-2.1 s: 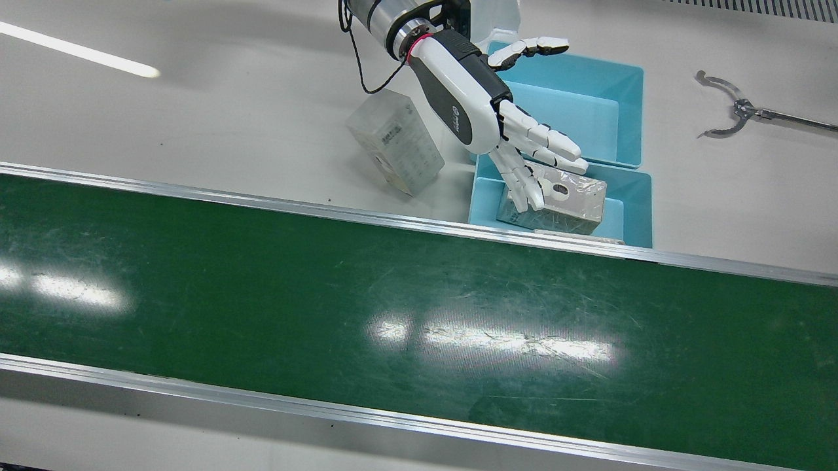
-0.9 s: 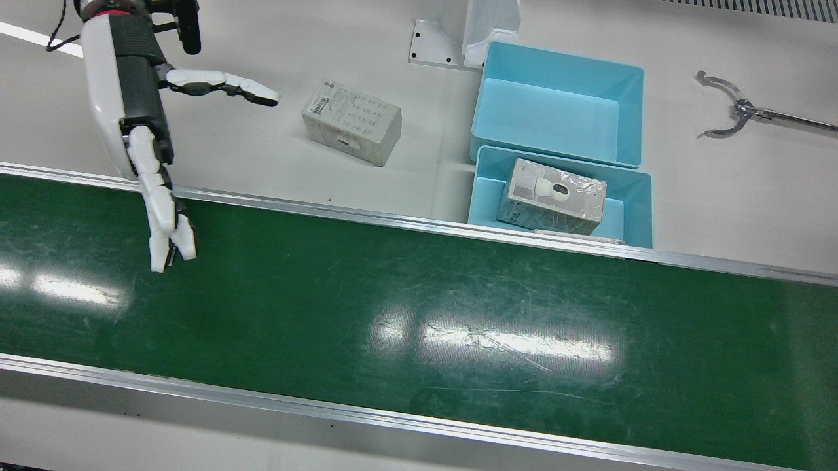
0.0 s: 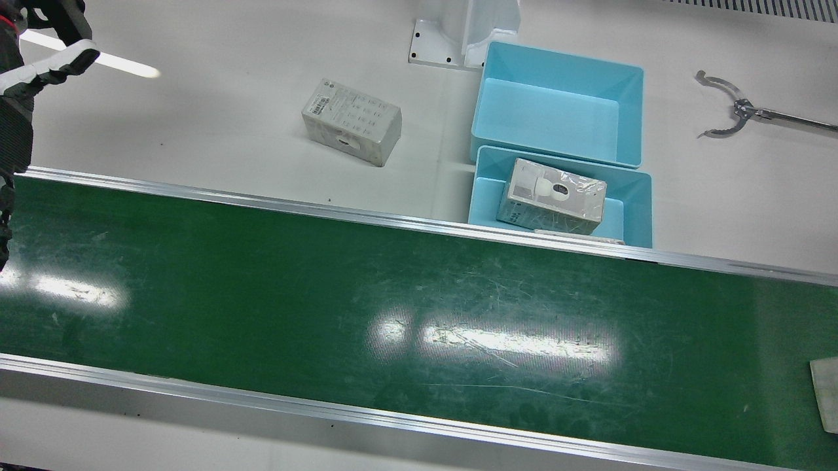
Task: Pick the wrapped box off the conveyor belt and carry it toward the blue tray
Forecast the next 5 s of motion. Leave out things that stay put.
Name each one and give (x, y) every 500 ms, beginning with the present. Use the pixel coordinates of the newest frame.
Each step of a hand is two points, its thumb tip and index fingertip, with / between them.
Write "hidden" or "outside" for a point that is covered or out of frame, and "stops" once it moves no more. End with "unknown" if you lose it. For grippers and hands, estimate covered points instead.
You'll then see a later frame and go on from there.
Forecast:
plastic-wrapped white box: (830, 395) (822, 389) (814, 382) (801, 377) (787, 373) (771, 369) (753, 366) (727, 361) (699, 356) (668, 351) (642, 348)
white five-fingered robot hand: (97, 51)/(0, 267) (96, 68)/(0, 274) (96, 85)/(0, 281) (100, 103)/(0, 289) (105, 121)/(0, 296) (106, 137)/(0, 304) (98, 147)/(0, 311) (92, 142)/(0, 306) (87, 133)/(0, 297) (90, 125)/(1, 291) (132, 137)/(10, 310)

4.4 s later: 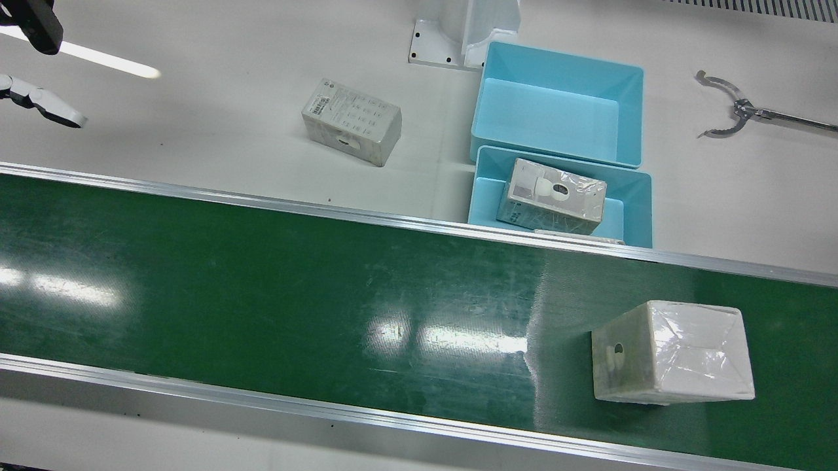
plastic-wrapped white box: (672, 352) (646, 348) (620, 345) (591, 341) (562, 337) (533, 332) (513, 330) (492, 327) (469, 324) (439, 320) (397, 315)
white five-fingered robot hand: (84, 123)/(0, 288) (126, 135)/(8, 307) (168, 148)/(17, 327) (197, 159)/(50, 335) (222, 170)/(91, 341) (248, 182)/(131, 347) (275, 192)/(168, 366) (297, 202)/(197, 383) (312, 212)/(212, 394) (327, 221)/(229, 401) (342, 227)/(248, 401)

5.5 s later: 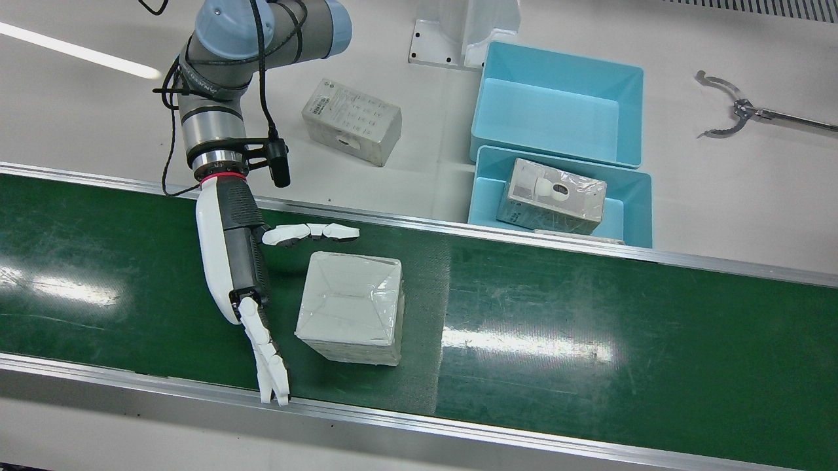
plastic-wrapped white box: (351, 309) (333, 301) (315, 294) (334, 249) (396, 168) (478, 84) (515, 53) (552, 22) (558, 31) (540, 73) (524, 109)
white five-fingered robot hand: (357, 233)/(268, 400) (349, 226)/(284, 377) (340, 219)/(300, 354) (349, 184)/(312, 303) (399, 110)/(362, 219) (485, 22)/(466, 123) (518, 13)/(512, 86) (551, 4)/(557, 49) (569, 0)/(587, 39) (576, 0)/(604, 51) (581, 0)/(618, 62)

